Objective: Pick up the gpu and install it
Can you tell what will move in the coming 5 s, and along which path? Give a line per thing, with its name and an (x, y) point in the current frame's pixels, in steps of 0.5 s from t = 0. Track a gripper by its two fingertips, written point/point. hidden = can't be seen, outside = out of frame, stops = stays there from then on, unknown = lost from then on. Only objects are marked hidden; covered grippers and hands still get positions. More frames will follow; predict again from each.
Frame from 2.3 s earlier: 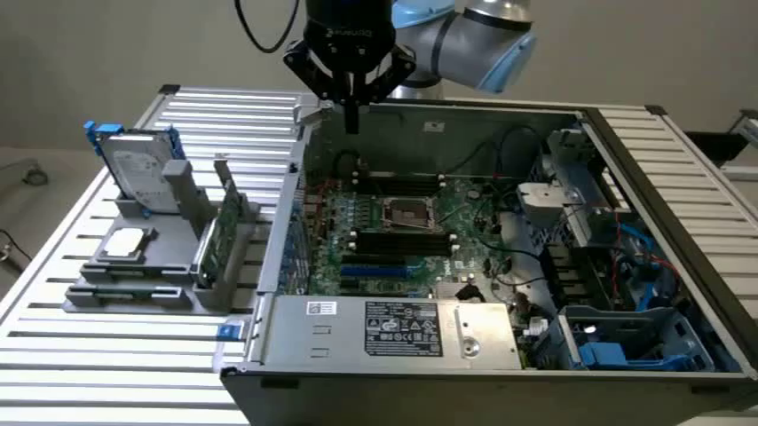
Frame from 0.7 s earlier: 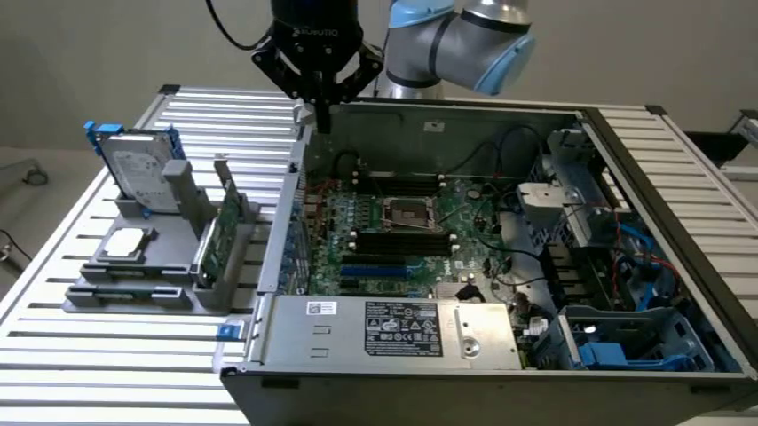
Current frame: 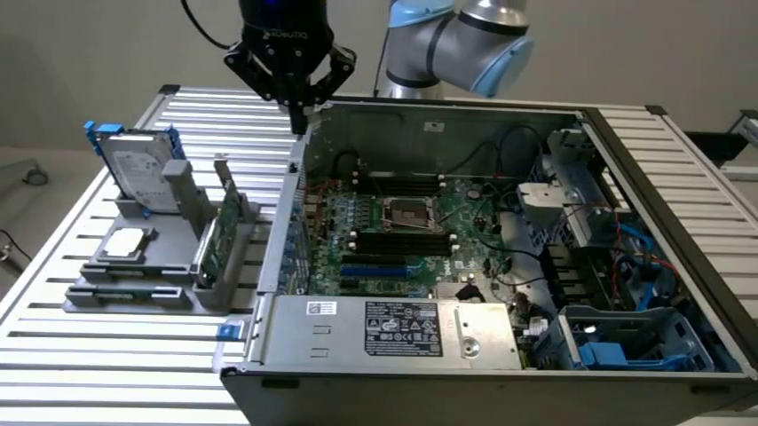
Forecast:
gripper: (296, 131)/(295, 131) (276, 133)/(275, 133) (258, 135)/(258, 135) (251, 138)/(250, 138) (246, 141)/(245, 141) (231, 143)/(230, 143) (218, 146)/(217, 146) (206, 149)/(205, 149) (194, 151)/(194, 151) stops

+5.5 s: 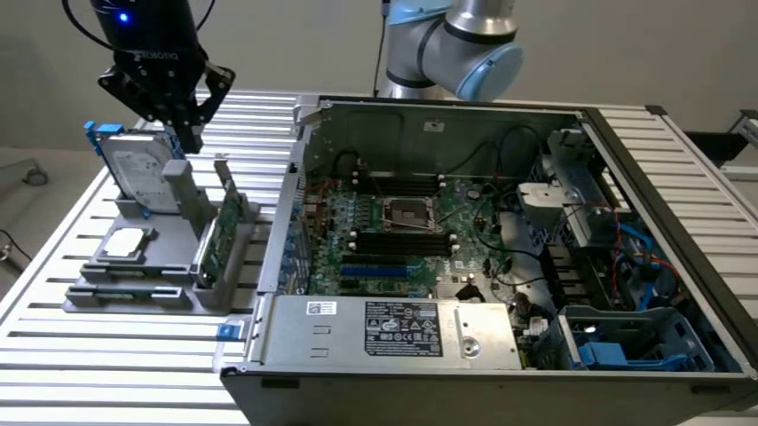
gripper: (196, 151)/(193, 151) (204, 152)/(185, 152) (207, 158)/(184, 158) (207, 164)/(184, 164) (205, 170)/(183, 170) (204, 178)/(182, 178) (204, 191)/(181, 191) (204, 200)/(182, 200) (207, 206)/(185, 206) (210, 211)/(188, 211) (213, 216)/(192, 216)

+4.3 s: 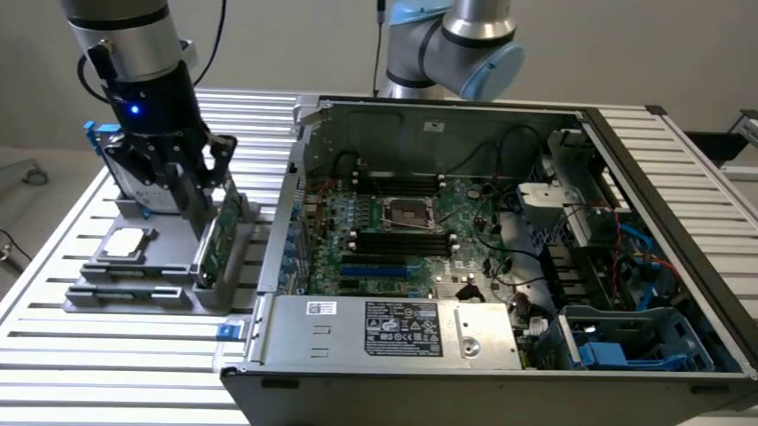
gripper: (209, 209)/(187, 209) (212, 214)/(190, 214) (215, 218)/(194, 218) (218, 223)/(197, 223) (221, 228)/(200, 228) (223, 231)/(203, 231) stops

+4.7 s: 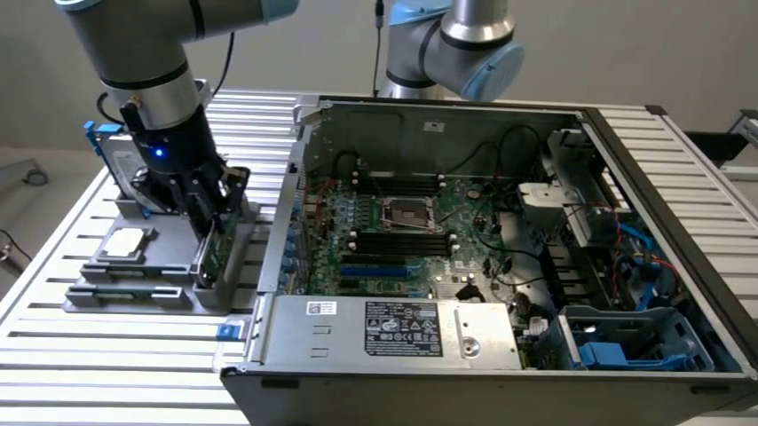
green and black graphics card: (219, 233) (219, 233) (219, 233) (219, 233) (217, 231) (214, 225) (210, 215) (205, 203) (210, 191) (221, 180) (233, 168)
gripper: (224, 230)/(204, 231) (221, 231)/(208, 231) (221, 231)/(208, 231) (220, 231)/(208, 231) (220, 228)/(207, 228) (216, 220)/(204, 221) (212, 208)/(199, 208) (208, 195)/(195, 195) (211, 181)/(197, 181) (225, 167)/(210, 167) (240, 151)/(225, 151)

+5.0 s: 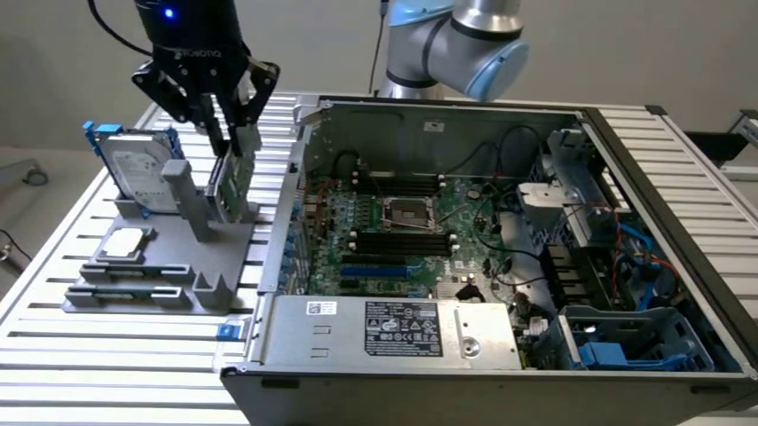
green and black graphics card: (233, 168) (250, 153) (268, 144) (288, 142) (308, 140) (329, 138) (354, 145) (379, 153) (398, 161) (414, 167) (424, 171)
gripper: (240, 151)/(225, 151) (257, 134)/(241, 134) (274, 116)/(258, 116) (294, 103)/(277, 103) (317, 105)/(300, 105) (340, 112)/(323, 112) (362, 120)/(346, 120) (384, 128)/(368, 128) (405, 136)/(389, 136) (425, 143)/(410, 143) (431, 145)/(416, 145)

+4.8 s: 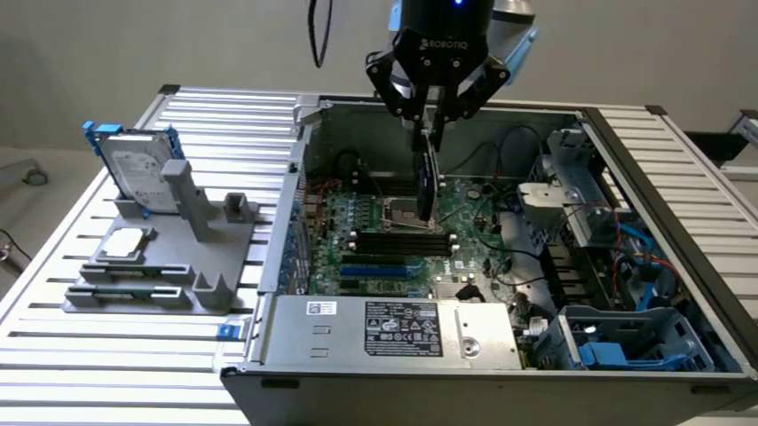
gripper: (431, 145)/(416, 145) (431, 145)/(416, 145) (431, 145)/(416, 145) (431, 146)/(416, 146) (431, 147)/(416, 148) (431, 149)/(416, 150) (430, 151)/(416, 153) (430, 154)/(417, 157) (430, 156)/(417, 160) stops

